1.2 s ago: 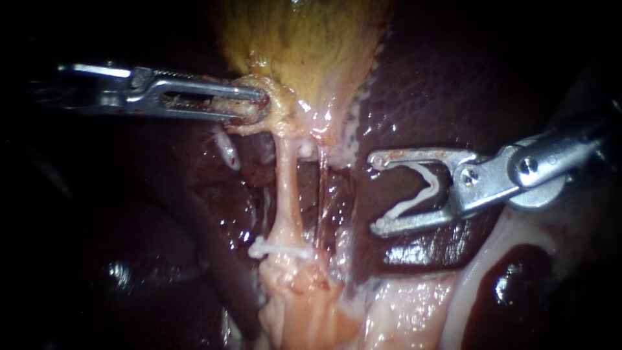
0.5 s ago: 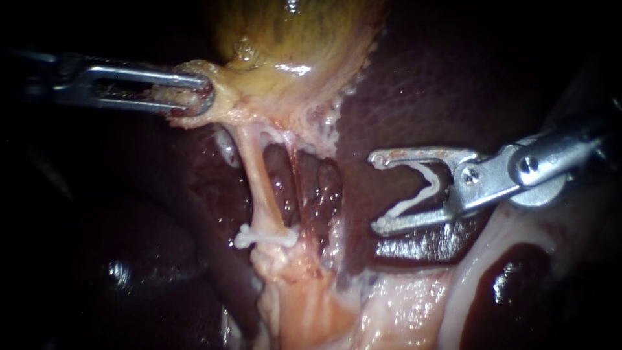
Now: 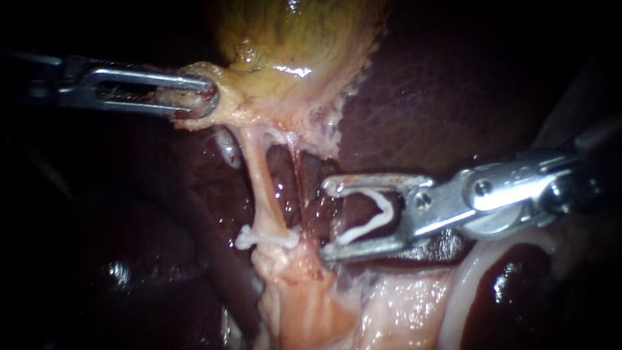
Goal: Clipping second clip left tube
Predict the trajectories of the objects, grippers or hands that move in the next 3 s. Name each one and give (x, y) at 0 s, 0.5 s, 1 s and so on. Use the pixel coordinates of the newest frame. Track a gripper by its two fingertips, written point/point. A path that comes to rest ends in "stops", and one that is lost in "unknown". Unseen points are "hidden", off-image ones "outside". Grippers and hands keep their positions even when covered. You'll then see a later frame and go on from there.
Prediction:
white surgical clip: (366, 214) (322, 225) (295, 219) (270, 219) (256, 242) (248, 252) (249, 250)
right gripper: (325, 185)/(322, 255) (285, 199)/(277, 262) (262, 196)/(253, 255) (239, 198)/(230, 255) (217, 223)/(212, 281) (207, 244)/(206, 276) (207, 246)/(208, 261)

